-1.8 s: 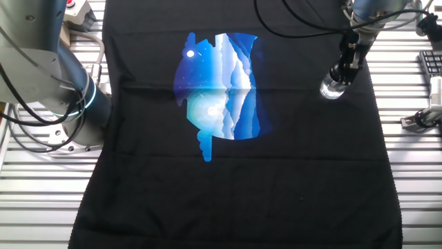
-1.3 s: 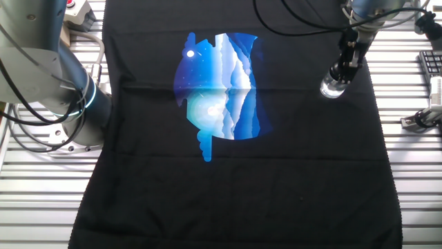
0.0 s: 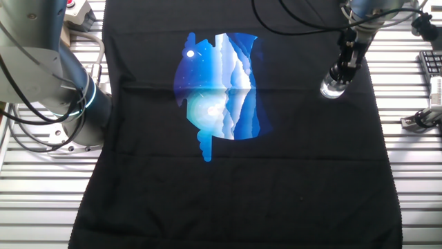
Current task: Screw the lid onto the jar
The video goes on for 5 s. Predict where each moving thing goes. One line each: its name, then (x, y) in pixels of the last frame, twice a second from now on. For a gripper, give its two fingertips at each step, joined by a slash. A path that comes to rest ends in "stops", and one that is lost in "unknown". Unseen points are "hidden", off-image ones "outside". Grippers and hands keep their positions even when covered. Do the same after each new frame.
gripper: (343, 64)/(341, 82) (343, 64)/(341, 82) (343, 64)/(341, 82) (343, 64)/(341, 82) (343, 63)/(341, 82) (343, 64)/(341, 82) (343, 63)/(342, 82) (342, 64)/(342, 82) (342, 60)/(343, 84) (342, 60)/(345, 84) (343, 51)/(349, 82)

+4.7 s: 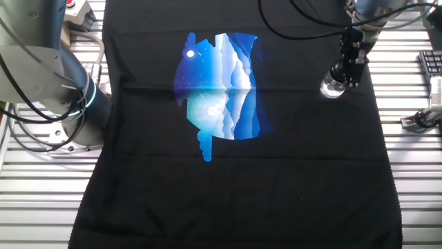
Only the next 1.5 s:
gripper: (343, 55)/(347, 85) (343, 45)/(350, 76) (342, 39)/(349, 66) (342, 40)/(349, 65)

